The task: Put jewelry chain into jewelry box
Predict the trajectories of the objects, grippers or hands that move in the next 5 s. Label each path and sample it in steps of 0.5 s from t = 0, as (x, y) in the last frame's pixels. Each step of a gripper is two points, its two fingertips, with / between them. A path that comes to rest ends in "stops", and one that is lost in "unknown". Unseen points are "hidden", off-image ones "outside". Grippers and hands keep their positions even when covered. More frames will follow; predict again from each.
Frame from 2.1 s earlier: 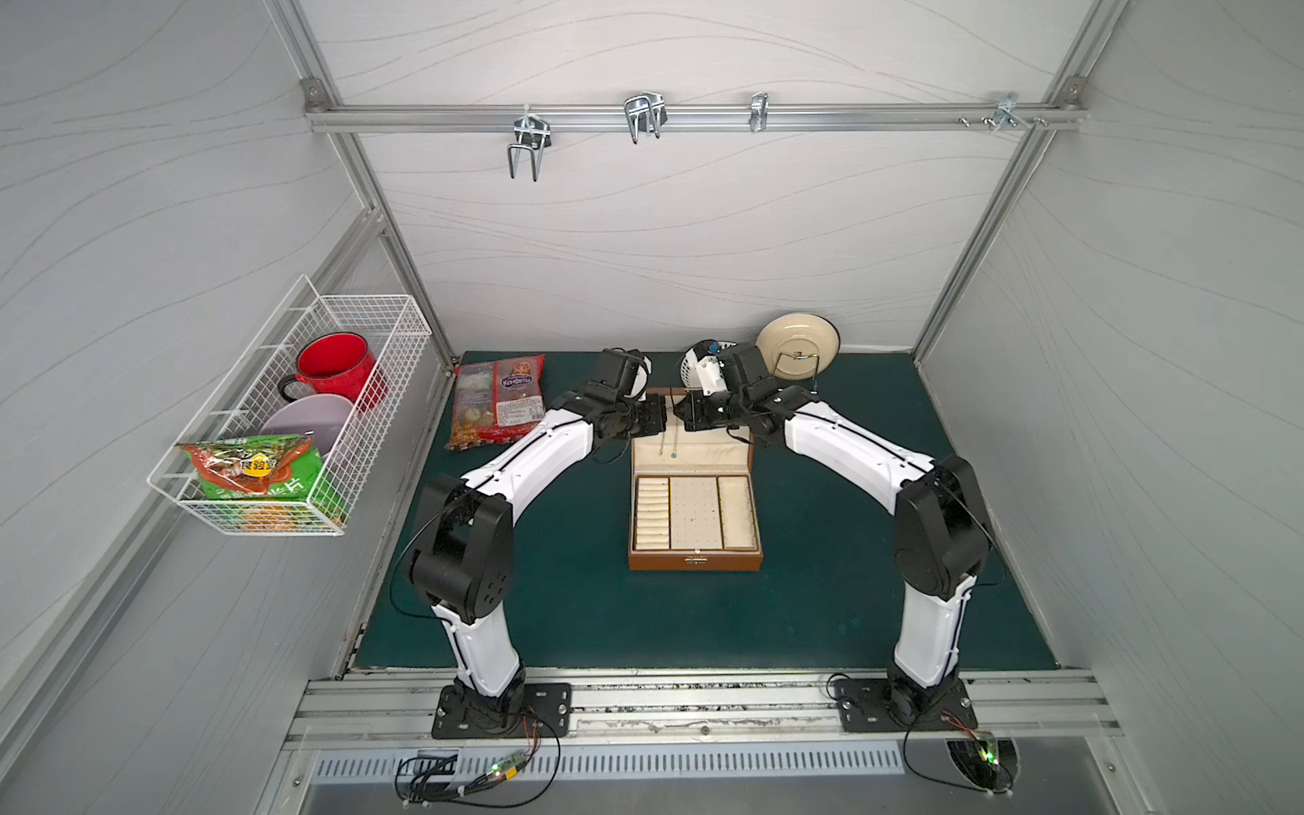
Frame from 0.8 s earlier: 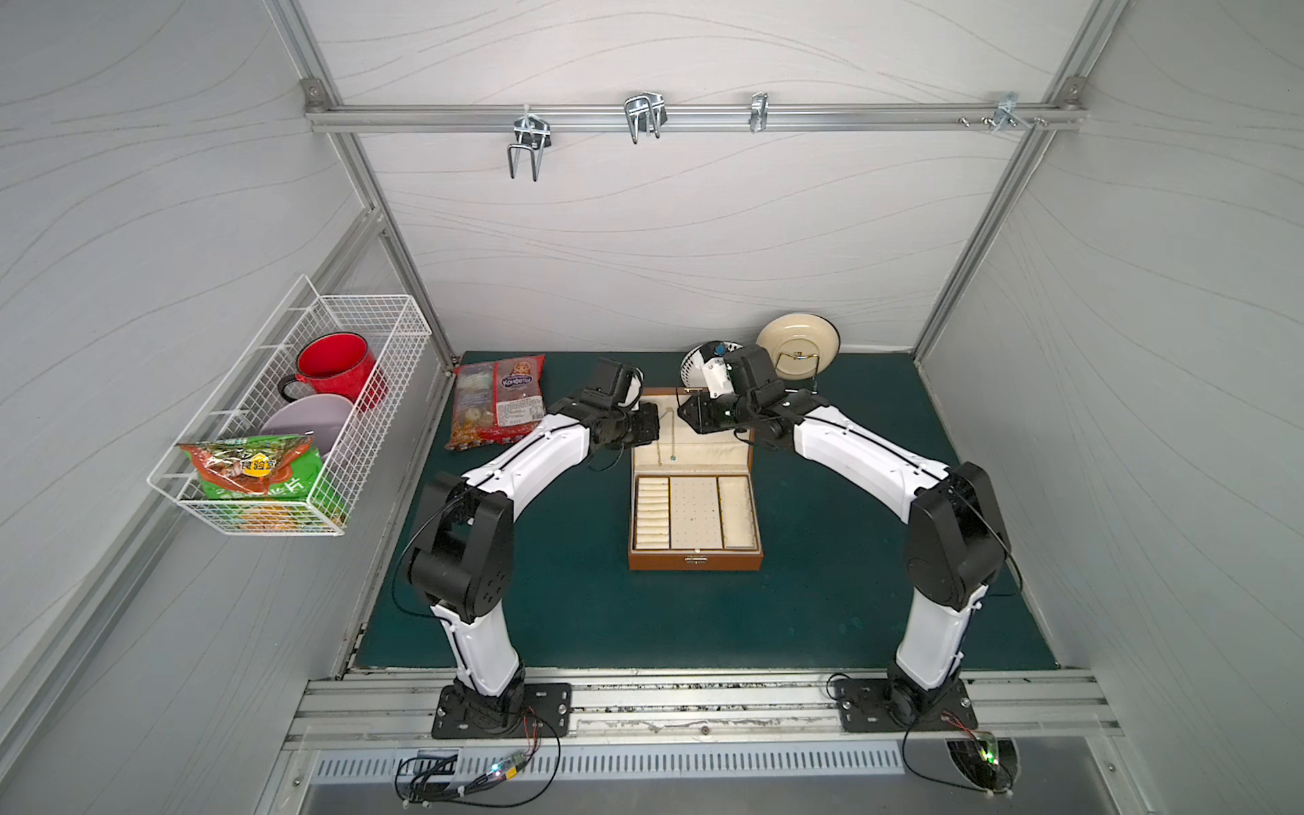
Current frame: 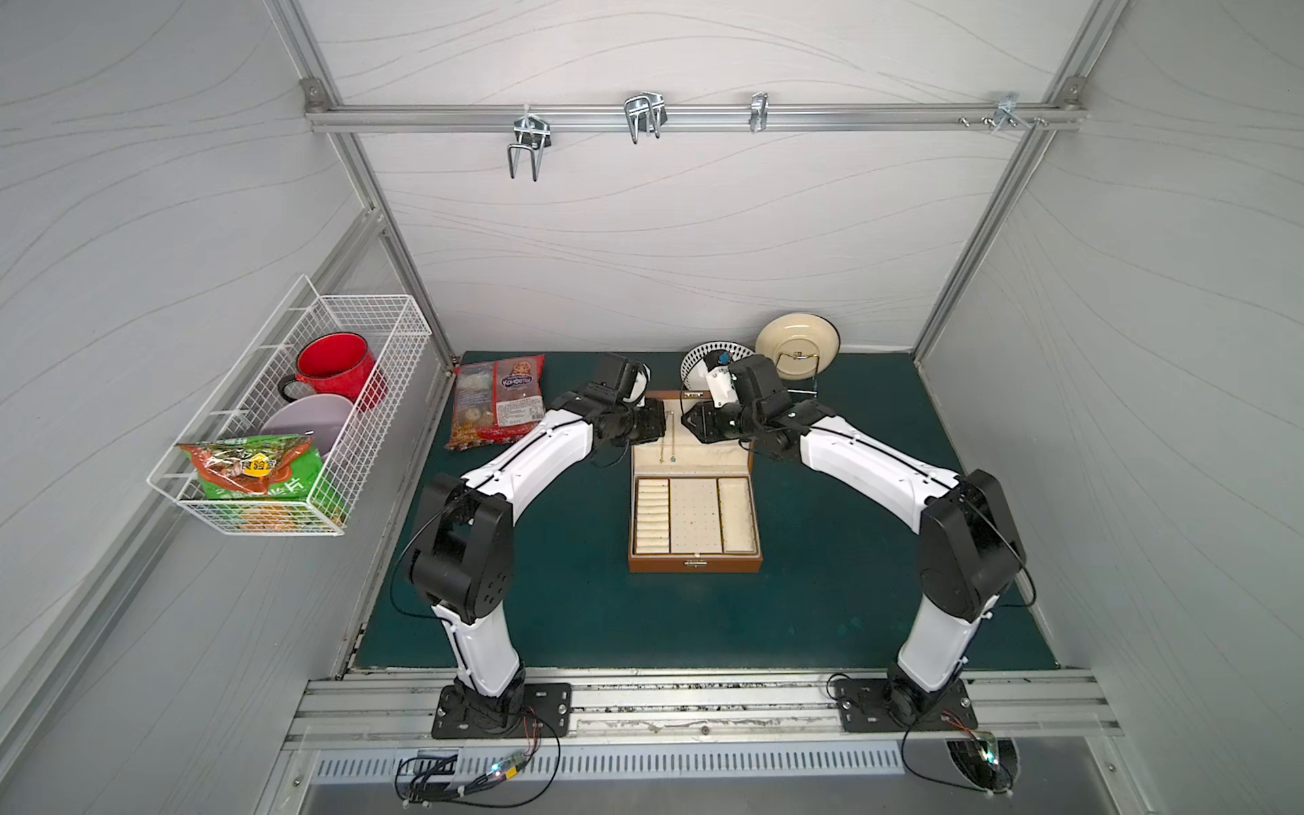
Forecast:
robot's left gripper: (662, 426)/(662, 426) (650, 426)/(660, 424) (640, 460)/(651, 458) (653, 465)/(664, 465) (658, 460)/(668, 460) (660, 457)/(670, 457) (661, 456)/(671, 456) (661, 456)/(671, 456) (662, 457)/(673, 457) (667, 460)/(667, 460) (661, 461)/(661, 461)
robot's right gripper: (681, 420)/(691, 418) (681, 440)/(692, 436) (687, 448)/(700, 442) (712, 456)/(741, 446) (728, 461)/(771, 450) (732, 462)/(776, 451) (741, 510)/(775, 505) (753, 548)/(774, 545) stops

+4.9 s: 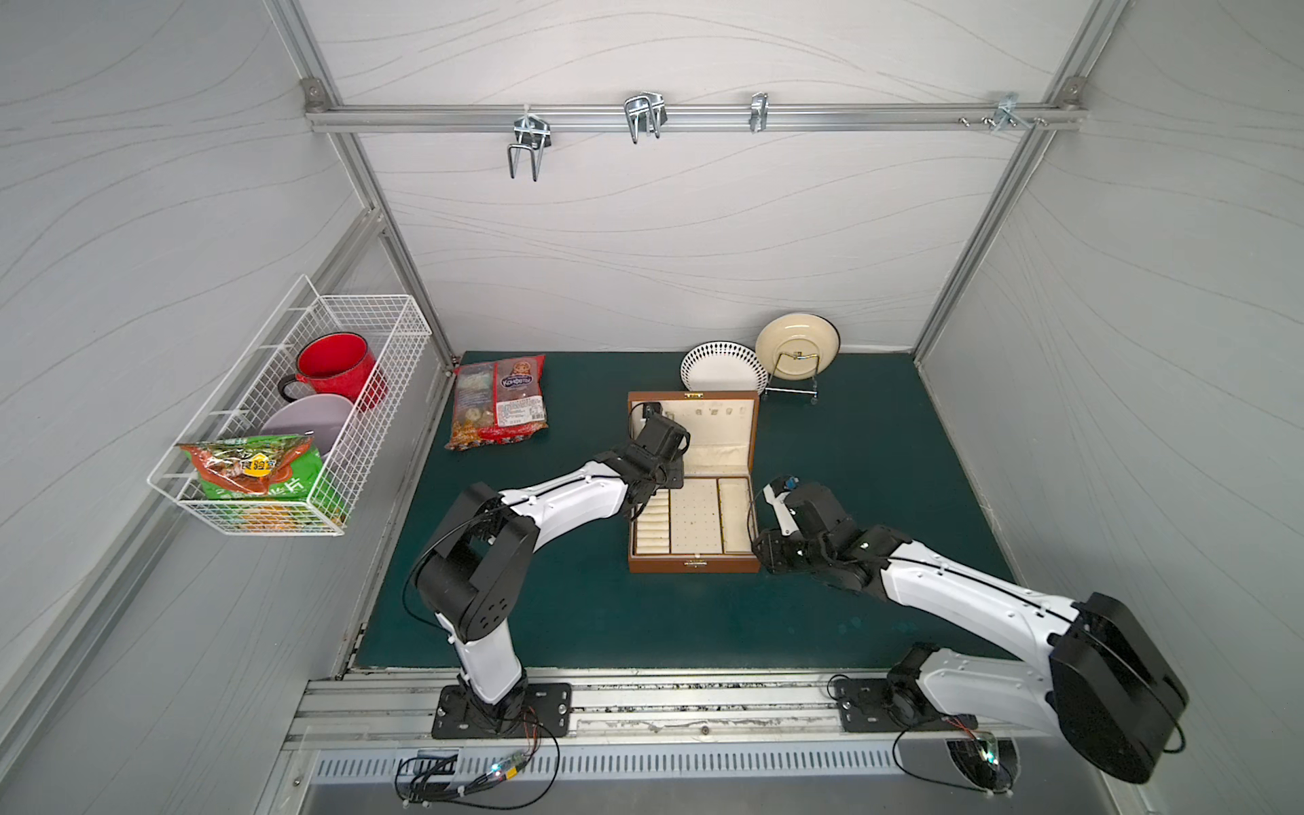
robot's left gripper: (664, 462)/(664, 462) (658, 452)/(658, 452) (660, 426)/(660, 426) (657, 429)/(657, 429) (653, 432)/(653, 432) (651, 433)/(651, 433) (653, 437)/(653, 437) (650, 437)/(660, 437) (641, 438)/(655, 438) (620, 468)/(635, 466) (617, 499)/(634, 494)
robot's right gripper: (753, 548)/(766, 546) (754, 547)/(767, 545) (754, 547)/(767, 545) (754, 547)/(767, 545) (754, 548)/(767, 546) (754, 548)/(767, 546) (754, 549)/(767, 546) (754, 548)/(767, 546) (751, 539)/(769, 535) (703, 497)/(728, 473) (676, 462)/(688, 439)

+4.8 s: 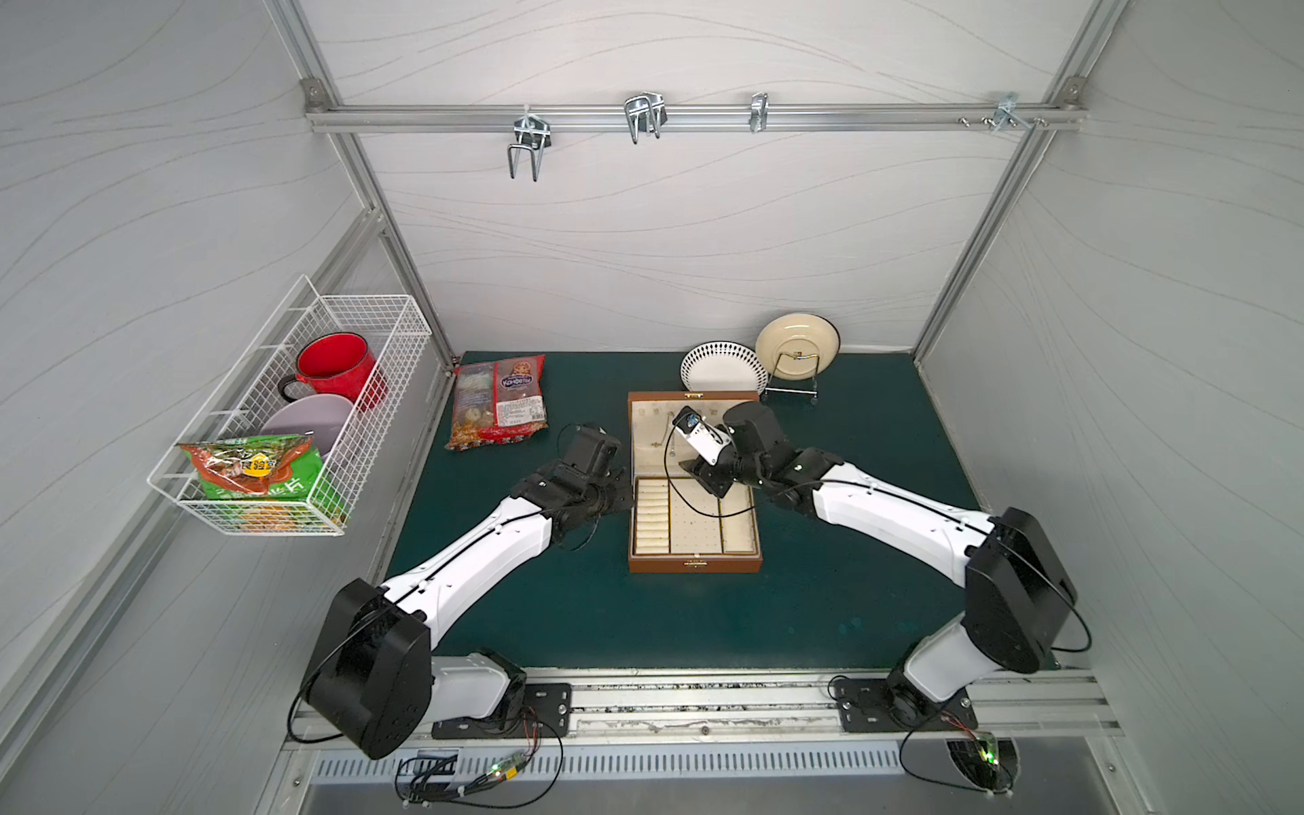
robot's left gripper: (614, 492)/(630, 488) (622, 506)/(639, 500) (620, 519)/(640, 512) stops

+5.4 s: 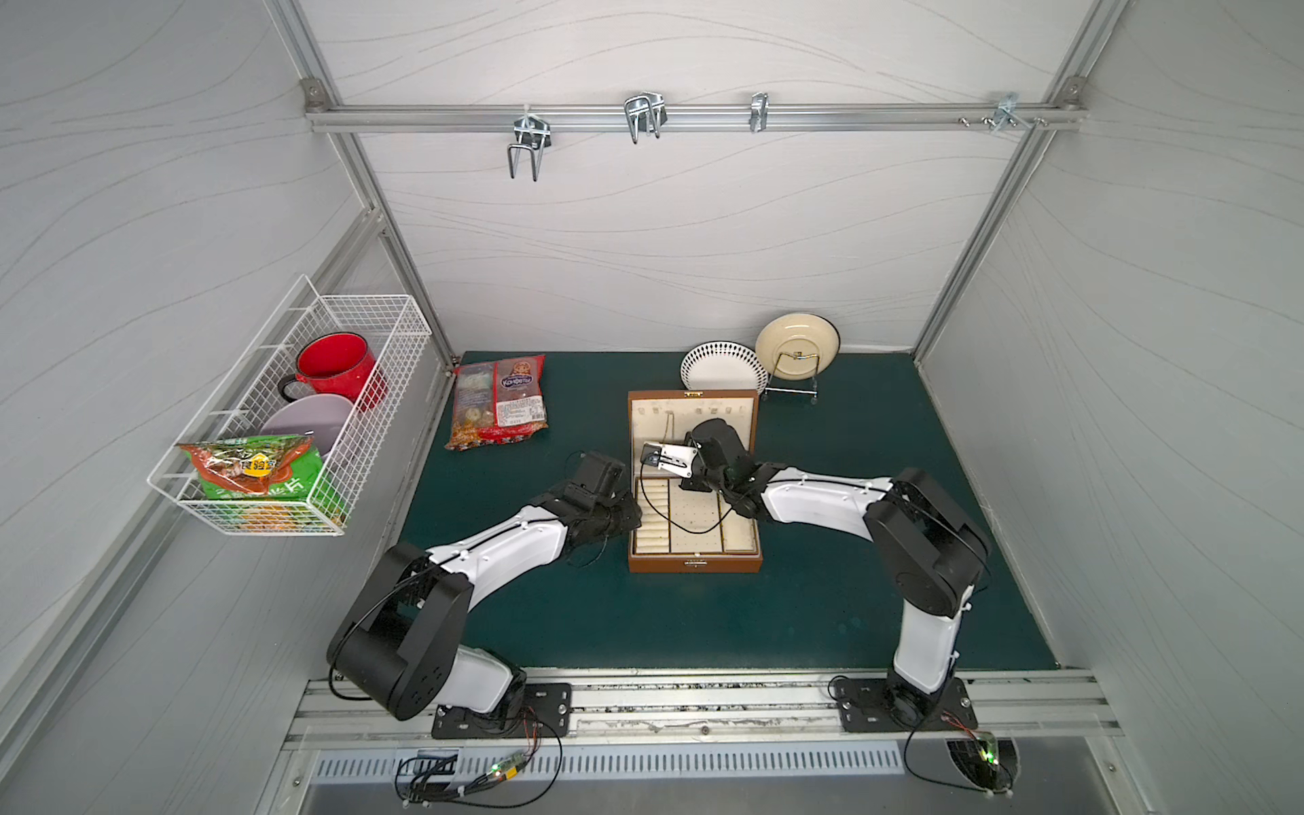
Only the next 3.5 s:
robot's left gripper: (624, 519)/(641, 512) (624, 519)/(641, 513) (624, 519)/(641, 513) (623, 520)/(640, 513) (617, 521)/(635, 514) (586, 480)/(621, 469) (482, 497)/(532, 476) (487, 476)/(536, 465)
robot's right gripper: (678, 447)/(679, 446) (678, 449)/(678, 448) (678, 453)/(678, 452) (679, 448)/(679, 447) (682, 447)/(692, 426) (734, 444)/(782, 407) (866, 465)/(924, 473) (854, 467)/(905, 476)

